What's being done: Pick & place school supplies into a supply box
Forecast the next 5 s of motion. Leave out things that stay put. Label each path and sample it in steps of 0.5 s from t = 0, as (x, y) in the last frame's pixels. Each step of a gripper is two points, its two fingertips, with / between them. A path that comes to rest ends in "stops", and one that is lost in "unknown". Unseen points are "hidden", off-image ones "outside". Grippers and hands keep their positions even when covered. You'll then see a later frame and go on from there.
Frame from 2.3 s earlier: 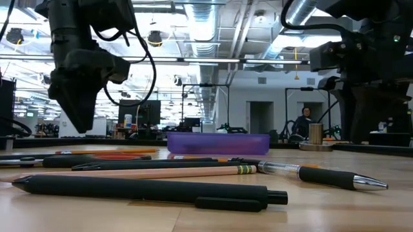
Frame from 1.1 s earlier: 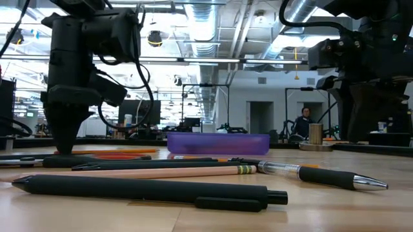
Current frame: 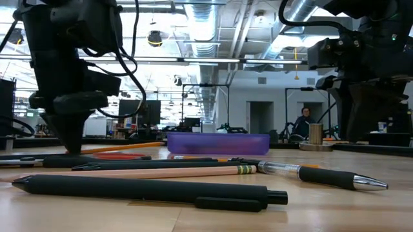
orange pencil: (116, 148) (119, 148) (122, 148) (122, 148) (120, 149) (118, 151) (117, 151) (121, 151) (128, 140) (157, 118) (205, 96)
robot's left gripper: (81, 159)/(81, 159) (92, 146)/(93, 146) (87, 143)/(87, 143) (86, 141)/(87, 141) (87, 143)/(87, 143) (90, 145)/(94, 146) (77, 159)/(81, 163) (82, 162)/(82, 162) (98, 150)/(98, 150) (136, 132)/(136, 132) (180, 99)/(180, 99)
robot's right gripper: (350, 143)/(343, 141) (350, 143)/(343, 141) (350, 143)/(343, 141) (355, 144)/(348, 142) (355, 144)/(348, 142) (355, 144)/(348, 142) (354, 144)/(347, 142) (354, 144)/(347, 142) (355, 144)/(347, 142) (358, 144)/(350, 143) (362, 145)/(353, 143)

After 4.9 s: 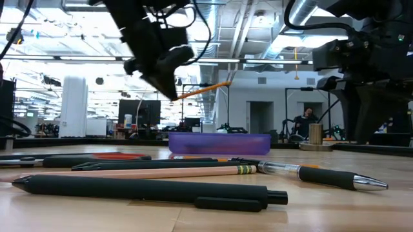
orange pencil: (202, 90) (215, 119) hidden hidden hidden hidden hidden hidden hidden hidden hidden
robot's left gripper: (176, 100)/(176, 100) (184, 125)/(184, 125) (187, 137)/(189, 138) (187, 117)/(188, 119) (177, 112)/(169, 113) (188, 132)/(183, 134) (184, 145)/(178, 148) (186, 161)/(180, 164) (194, 133)/(190, 135) (193, 139)/(188, 141) (194, 149)/(188, 151)

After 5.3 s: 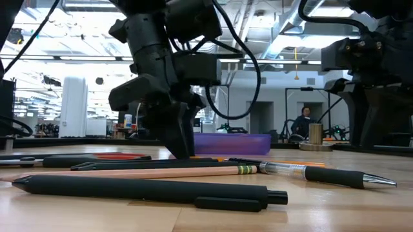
orange pencil: (249, 161) (248, 158) (247, 152) (247, 153) (247, 157) (247, 157) (247, 157) (245, 157) stops
robot's left gripper: (193, 162)/(187, 165) (198, 160)/(197, 161) (204, 155)/(204, 156) (206, 121)/(206, 121) (217, 90)/(217, 90) (239, 105)/(239, 105) (247, 144)/(249, 147) (246, 152)/(247, 157) (244, 152)/(245, 157) (247, 145)/(247, 150) (239, 173)/(239, 177)
robot's right gripper: (364, 151)/(355, 148) (363, 151)/(355, 148) (365, 151)/(356, 148) (368, 151)/(359, 149) (374, 152)/(364, 149) (383, 153)/(372, 150) (379, 152)/(369, 149) (382, 152)/(372, 150) (381, 152)/(371, 149) (381, 152)/(372, 150) (377, 151)/(368, 148)

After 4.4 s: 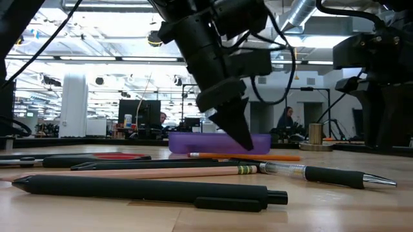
orange pencil: (244, 157) (244, 157) (240, 156) (235, 143) (234, 121) (227, 116) hidden hidden hidden hidden hidden
robot's left gripper: (251, 143)/(252, 148) (239, 171)/(239, 176) (233, 175)/(234, 176) (228, 146)/(228, 146) (229, 103)/(229, 104) (228, 109)/(228, 109) (222, 129)/(223, 130) (216, 85)/(217, 82) (156, 81)/(156, 76) (102, 109)/(104, 106) (97, 110)/(100, 105)
robot's right gripper: (381, 152)/(372, 150) (377, 151)/(368, 148) (376, 151)/(367, 148) (378, 151)/(368, 149) (378, 152)/(369, 149) (381, 153)/(372, 149) (383, 153)/(373, 150) (378, 152)/(369, 149) (374, 150)/(365, 148) (369, 148)/(361, 146) (368, 147)/(360, 146)

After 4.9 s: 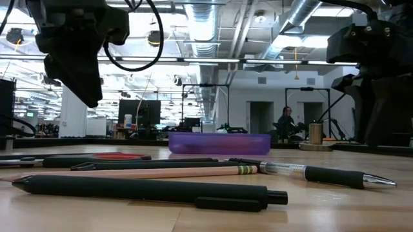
black pen: (43, 157) (43, 157) (43, 157) (43, 157) (44, 156) (90, 149) (152, 108) (200, 102) (213, 125) hidden hidden
robot's left gripper: (97, 108)/(100, 103) (85, 140)/(88, 140) (83, 143)/(87, 143) (73, 158)/(75, 160) (72, 166)/(74, 168) (108, 150)/(108, 150) (163, 109)/(163, 110) (210, 95)/(210, 95) (216, 121)/(218, 122) (217, 110)/(221, 109) (216, 44)/(214, 37)
robot's right gripper: (368, 147)/(360, 146) (367, 147)/(359, 145) (368, 147)/(359, 145) (367, 147)/(359, 145) (366, 147)/(358, 145) (367, 147)/(359, 145) (370, 148)/(361, 146) (374, 150)/(365, 148) (376, 151)/(367, 148) (376, 151)/(367, 148) (363, 145)/(356, 143)

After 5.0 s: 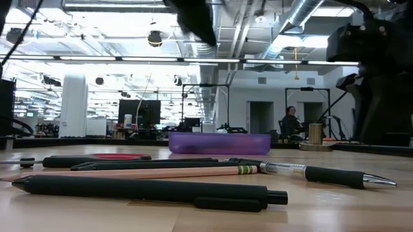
clear pen with black grip: (312, 173) (312, 173) (312, 173) (312, 173) (312, 173) (312, 173) (312, 173) (312, 173) (309, 155) (305, 133) (272, 99)
robot's left gripper: (216, 44)/(214, 37) (158, 6)/outside (123, 46)/(112, 37) (111, 32)/(96, 23) (103, 35)/(85, 26) (95, 40)/(75, 31) (93, 40)/(74, 30) (93, 40)/(74, 30) (93, 41)/(73, 32) stops
robot's right gripper: (363, 145)/(356, 143) (326, 102)/(322, 105) (268, 58)/(268, 63) (247, 96)/(253, 102) (255, 124)/(276, 130) (286, 140)/(304, 140) (318, 171)/(330, 163) (316, 207)/(327, 194) (322, 196)/(323, 195) (316, 170)/(317, 170) (281, 102)/(281, 102)

